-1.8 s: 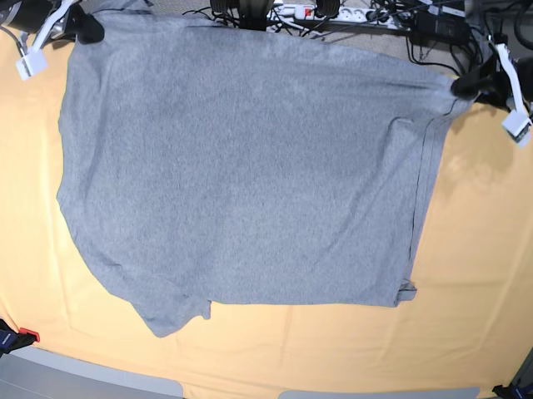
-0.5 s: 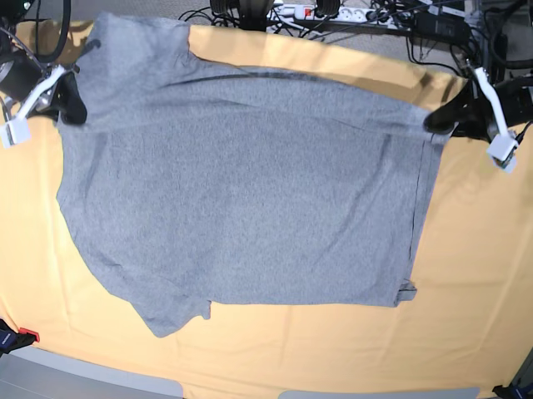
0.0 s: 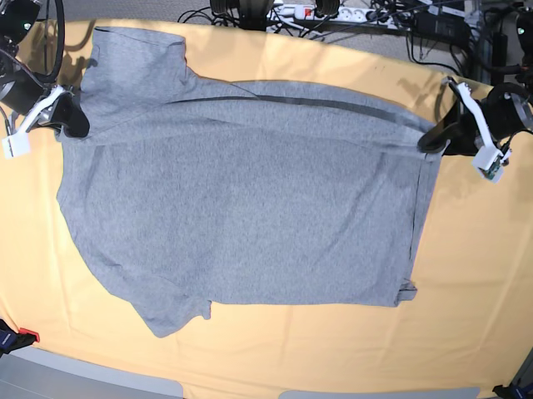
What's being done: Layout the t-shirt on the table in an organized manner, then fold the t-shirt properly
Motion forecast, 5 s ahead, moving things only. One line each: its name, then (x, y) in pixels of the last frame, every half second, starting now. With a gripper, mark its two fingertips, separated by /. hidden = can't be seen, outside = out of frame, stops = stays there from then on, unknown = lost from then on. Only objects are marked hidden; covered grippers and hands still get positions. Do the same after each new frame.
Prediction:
robot's left gripper: (427, 149)/(425, 147) (430, 170)/(429, 168) (439, 182)/(420, 164) (443, 185)/(417, 162) (442, 185)/(417, 162) (441, 183)/(415, 160) stops
robot's right gripper: (85, 138)/(83, 139) (80, 157)/(79, 158) (86, 155)/(70, 161) (94, 133)/(77, 145) (121, 77)/(103, 84) (119, 82)/(100, 85) (133, 78)/(119, 80) (121, 94)/(120, 94) (119, 87)/(97, 94) (100, 84)/(83, 82) (106, 79)/(105, 79)

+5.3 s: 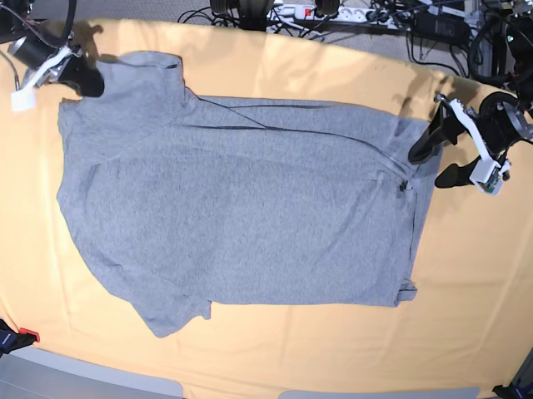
grey t-shirt: (232, 190) (234, 195) (236, 198) stops
robot's left gripper: (438, 181)/(413, 157) (437, 181)/(413, 157) (437, 181)/(413, 157) (438, 181)/(413, 157) (449, 182)/(422, 162) (457, 186)/(430, 168) (457, 187)/(430, 168) (458, 187)/(431, 168) (456, 187)/(429, 169) (476, 188)/(448, 175) (489, 143)/(463, 142)
robot's right gripper: (98, 96)/(98, 96) (108, 151)/(107, 152) (149, 192)/(147, 193) (116, 203)/(115, 204) (96, 197)/(94, 197) (101, 203)/(74, 209) (78, 129)/(52, 133) (87, 123)/(67, 118) (92, 124)/(78, 121) (72, 129)/(69, 130) (73, 127)/(71, 128)

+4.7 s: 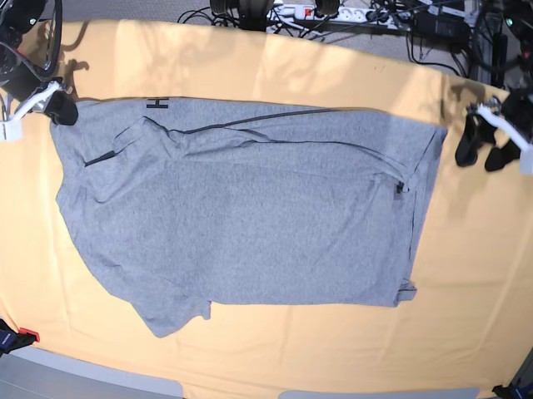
grey t-shirt: (236, 199) (236, 199) (236, 199) (236, 199) (237, 196) (239, 183) (240, 167) (239, 155) (238, 151) stops
robot's left gripper: (489, 168)/(461, 161) (489, 133)/(464, 137) (441, 145)/(419, 145) (418, 134)/(416, 133) (440, 141)/(438, 141) (431, 117)/(429, 116) (449, 118)/(448, 116) (450, 100)/(448, 99) (448, 97)/(446, 95) (467, 114)/(446, 88) (525, 207)/(499, 190)
robot's right gripper: (73, 127)/(70, 127) (72, 127)/(70, 127) (72, 126)/(70, 126) (72, 126)/(70, 126) (68, 126)/(65, 127) (77, 91)/(75, 92) (74, 79)/(72, 81) (75, 66)/(72, 68) (76, 51)/(73, 52) (80, 51)/(63, 61) (26, 88)/(7, 98)

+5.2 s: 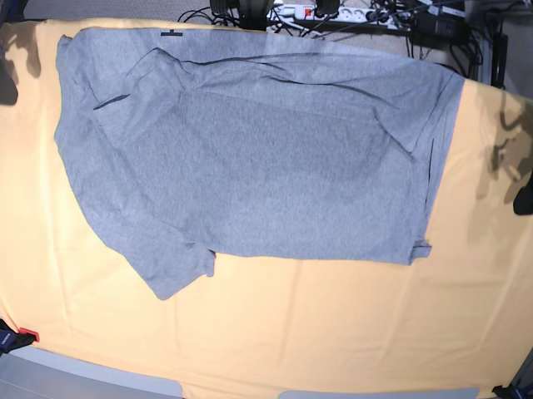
grey t-shirt: (238, 148) (238, 148) (238, 148) (239, 148) (240, 149) (240, 149) (240, 155) (241, 172) (241, 188) (241, 187) (240, 177)
robot's left gripper: outside/(516, 209) (469, 245)/(450, 246) (414, 250)/(391, 251) (399, 250)/(398, 250) (399, 260)/(397, 260) (398, 258)/(396, 258) (398, 258)/(396, 258) (400, 269)/(398, 269) (395, 304)/(393, 303) (363, 261)/(362, 261) (401, 260)/(400, 260)
robot's right gripper: (14, 102)/outside (14, 104)/outside (15, 104)/outside (13, 114)/outside (52, 210)/(32, 214) (84, 241)/(73, 234) (114, 236)/(111, 234) (101, 267)/(99, 266) (101, 283)/(100, 283) (124, 239)/(122, 239) (100, 227)/(98, 227)

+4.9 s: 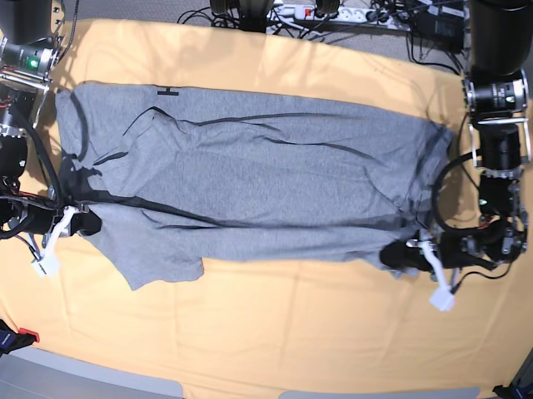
grey t-shirt: (240, 179) (241, 173) (242, 166) (242, 158) (242, 158) (242, 157) (242, 157) (242, 156) (243, 156) (245, 152) (246, 152)
robot's left gripper: (387, 258)/(386, 258) (402, 258)/(401, 257) (406, 219)/(405, 219) (408, 198)/(407, 197) (412, 194)/(399, 184) (412, 198)/(398, 187) stops
robot's right gripper: (102, 230)/(100, 230) (101, 226)/(99, 226) (97, 220)/(95, 221) (96, 215)/(93, 216) (85, 237)/(67, 246) (125, 255)/(105, 261) (147, 249)/(130, 246) (167, 242)/(166, 242) (182, 252)/(181, 252) (165, 171)/(163, 173) (142, 135)/(140, 137)

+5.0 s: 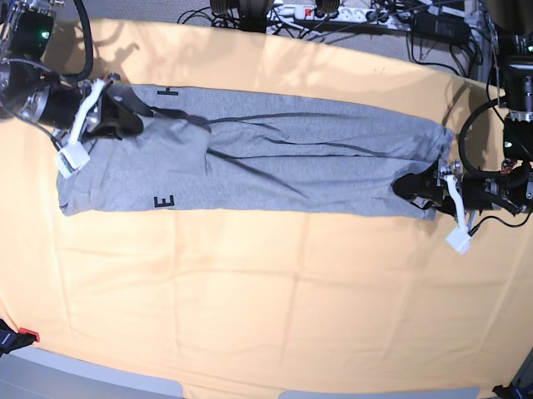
grey t-shirt: (246, 152) (246, 152) (246, 152) (246, 152) (246, 152) (246, 152) (246, 152) (245, 152) (245, 152) (245, 152) (267, 154)
robot's left gripper: (412, 200)/(398, 190) (412, 200)/(398, 190) (457, 231)/(443, 221) (531, 255)/(520, 252) (512, 210)/(499, 208) (486, 189)/(473, 188) (456, 173)/(442, 173) (427, 177)/(413, 177) (413, 171)/(401, 168) (409, 175)/(408, 175) (441, 182)/(440, 181)
robot's right gripper: (141, 132)/(140, 134) (134, 115)/(133, 117) (124, 96)/(113, 106) (112, 113)/(101, 126) (101, 151)/(100, 152) (126, 128)/(125, 128) (127, 128)/(126, 128) (127, 128)/(126, 128) (127, 128)/(126, 128) (127, 129)/(126, 129) (129, 142)/(127, 143)

